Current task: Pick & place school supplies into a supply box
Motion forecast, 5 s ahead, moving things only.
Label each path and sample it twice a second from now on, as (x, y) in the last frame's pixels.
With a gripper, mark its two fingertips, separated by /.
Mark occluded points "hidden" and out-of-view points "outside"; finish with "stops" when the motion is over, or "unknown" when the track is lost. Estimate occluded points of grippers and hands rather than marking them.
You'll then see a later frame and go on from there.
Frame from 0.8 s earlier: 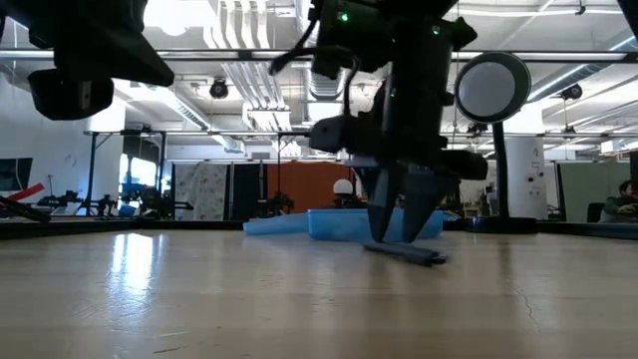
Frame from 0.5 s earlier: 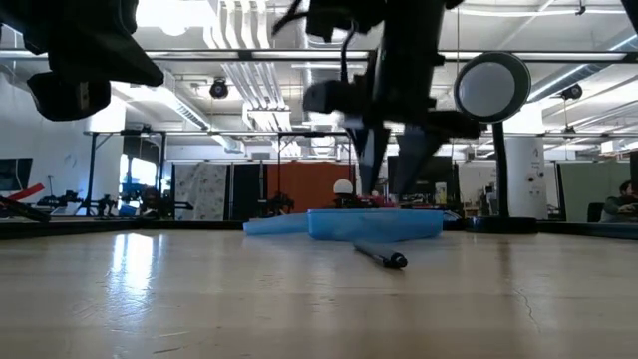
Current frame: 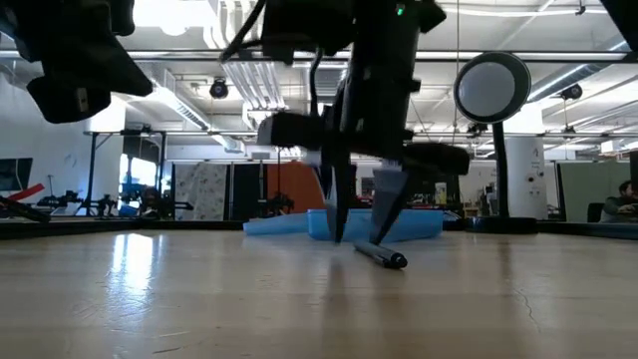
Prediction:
dark pen: (381, 255) (381, 255) (382, 176) (383, 150) hidden hidden hidden hidden hidden hidden hidden
robot's left gripper: (148, 82)/(148, 82) (140, 91)/(140, 91) (133, 114)/(133, 114) (146, 95)/(146, 95) (156, 93)/(156, 93) (169, 79)/(171, 76) (178, 18)/(178, 12) outside outside (148, 10)/(145, 4) (149, 74)/(147, 69)
robot's right gripper: (338, 236)/(370, 239) (368, 283)/(387, 279) (369, 224)/(370, 224) (361, 133)/(361, 133) (371, 202)/(370, 201) (361, 169)/(355, 164) outside/(387, 11) outside outside/(525, 16) (558, 54)/(551, 73) (516, 2)/(504, 28)

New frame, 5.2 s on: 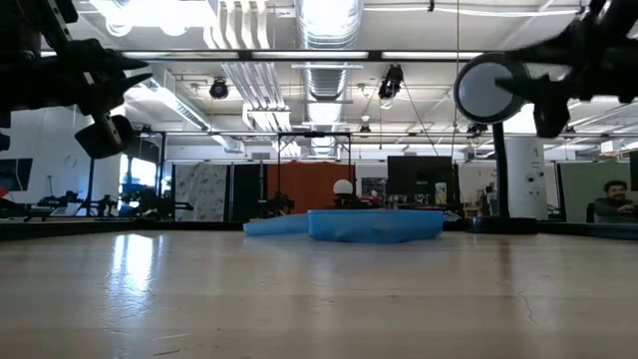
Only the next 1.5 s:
robot's right gripper: (502, 55)/(494, 78) (500, 88)/(494, 108) stops

